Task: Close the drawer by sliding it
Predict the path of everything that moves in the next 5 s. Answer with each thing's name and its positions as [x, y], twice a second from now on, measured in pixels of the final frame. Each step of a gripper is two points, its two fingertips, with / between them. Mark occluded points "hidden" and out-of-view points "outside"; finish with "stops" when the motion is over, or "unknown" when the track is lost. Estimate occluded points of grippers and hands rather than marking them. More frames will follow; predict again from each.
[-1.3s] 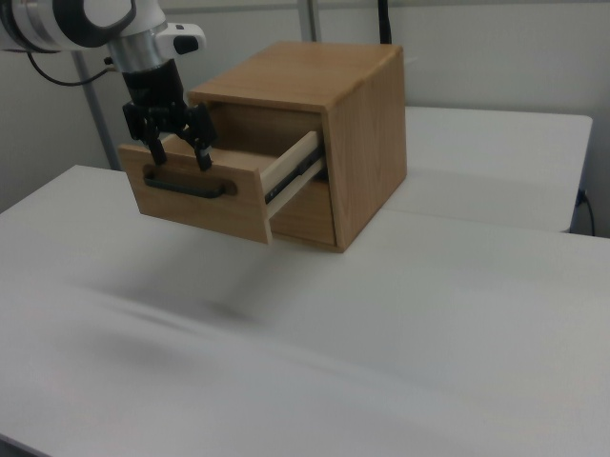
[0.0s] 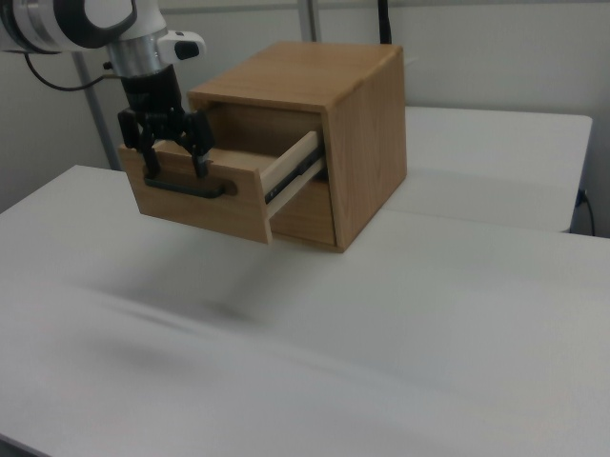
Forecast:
wooden drawer with black handle: [227, 175] [227, 175] [227, 175] [227, 175] [232, 171] [248, 158] [264, 144] [277, 134] [280, 131] stops
gripper: [203, 175]/[159, 173] [197, 188]/[148, 189] [177, 221]/[167, 220] [179, 228]/[177, 227] [180, 203]/[178, 202] [202, 184]/[200, 184] [226, 172]/[224, 171] [246, 158]/[246, 158] [253, 153]/[252, 153] [251, 152]/[249, 151] [204, 169]/[186, 162]

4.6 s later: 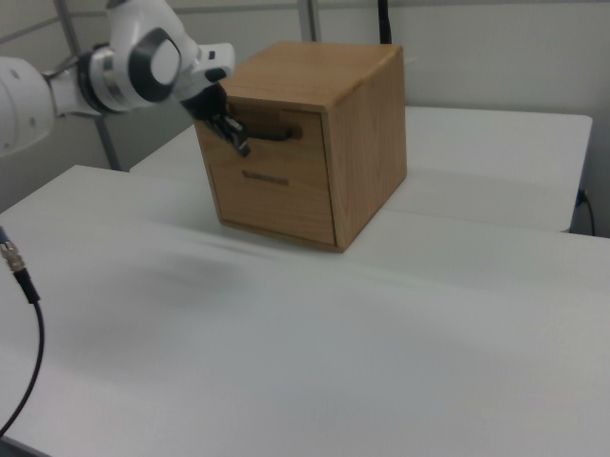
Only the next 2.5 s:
gripper: [245, 155]/[243, 154] [195, 170]/[174, 162] [166, 178]/[138, 168] [196, 179]/[157, 173] [202, 174]/[162, 168] unknown

